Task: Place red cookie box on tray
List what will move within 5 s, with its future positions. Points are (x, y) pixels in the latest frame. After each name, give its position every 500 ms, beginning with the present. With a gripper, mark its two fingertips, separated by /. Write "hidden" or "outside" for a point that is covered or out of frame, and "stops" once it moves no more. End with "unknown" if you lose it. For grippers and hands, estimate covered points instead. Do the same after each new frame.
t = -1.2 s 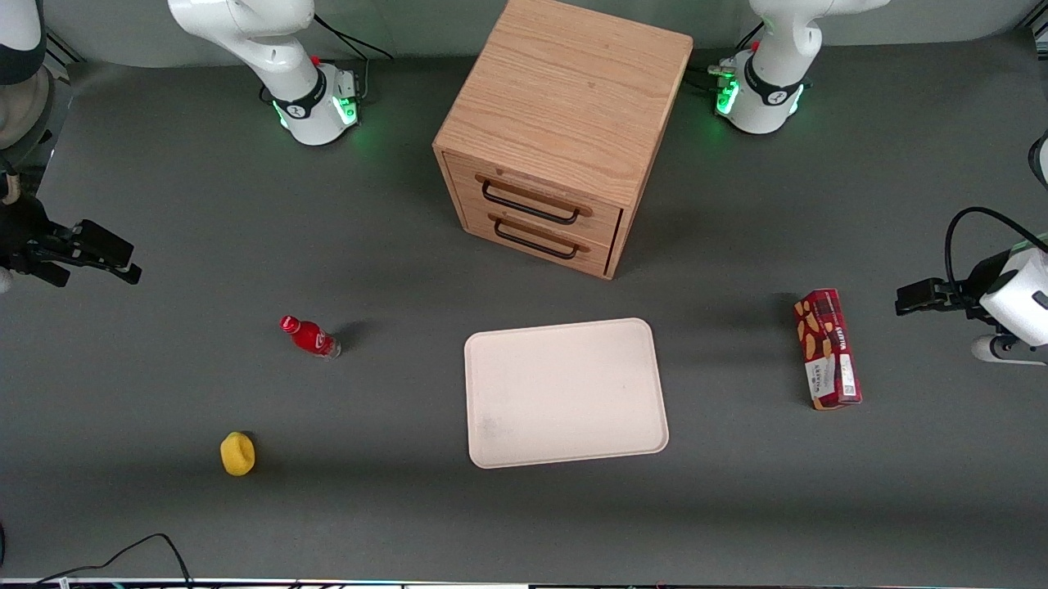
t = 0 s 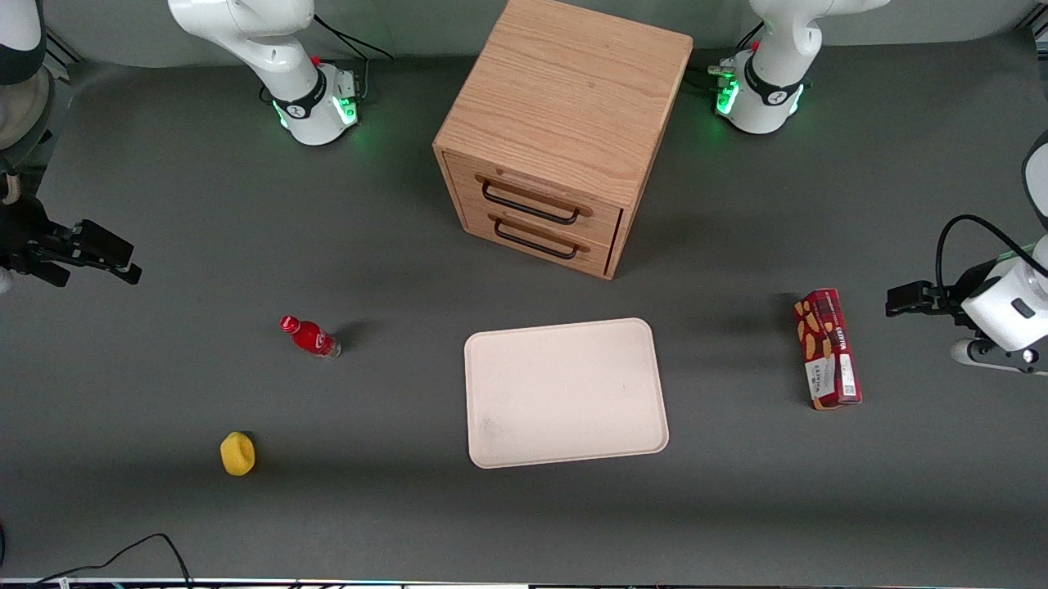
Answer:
red cookie box: (827, 349) (827, 349) (827, 349) (827, 349) (827, 348) (817, 347) (716, 359) (643, 367) (637, 377) stops
gripper: (891, 310)/(955, 318) (884, 312)/(946, 320) (872, 321)/(930, 325) (838, 341)/(887, 337) (816, 353)/(846, 350) (820, 352)/(825, 351) (696, 358)/(701, 358) (638, 370)/(642, 369) (634, 385)/(638, 385) (629, 392)/(657, 386) (717, 389)/(772, 378)

